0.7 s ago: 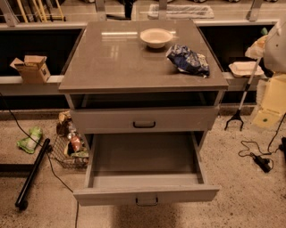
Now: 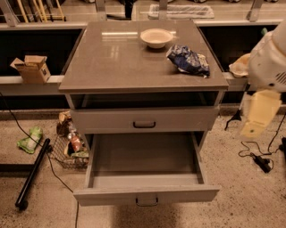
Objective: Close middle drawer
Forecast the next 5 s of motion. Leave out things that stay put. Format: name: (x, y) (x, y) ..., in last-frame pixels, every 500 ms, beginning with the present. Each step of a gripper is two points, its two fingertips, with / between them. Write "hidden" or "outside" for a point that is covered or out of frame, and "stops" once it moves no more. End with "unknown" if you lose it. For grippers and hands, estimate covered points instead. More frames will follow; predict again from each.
robot gripper: (230, 68)/(244, 137) (212, 93)/(227, 156) (194, 118)/(210, 174) (182, 140)/(199, 190) (181, 158)/(197, 202) (182, 178)/(193, 210) (185, 197)/(190, 211) (186, 207)/(189, 212) (185, 207)/(188, 212) (186, 205)/(189, 210) (186, 200)/(190, 205)

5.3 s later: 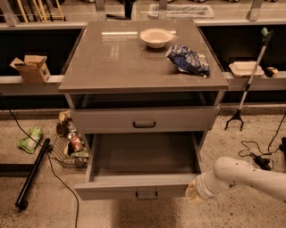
grey drawer with black handle: (146, 167) (145, 164) (145, 159) (145, 154) (145, 153) (145, 152) (145, 150) (144, 147) (144, 144) stops
robot gripper: (186, 196)/(189, 201) (184, 188)/(190, 205) (183, 175)/(193, 208) (181, 166)/(192, 205) (179, 168)/(185, 187) (179, 169)/(181, 177) (179, 161)/(184, 180) (179, 154)/(187, 184) (180, 147)/(189, 186) (180, 147)/(192, 185) (183, 148)/(196, 189)

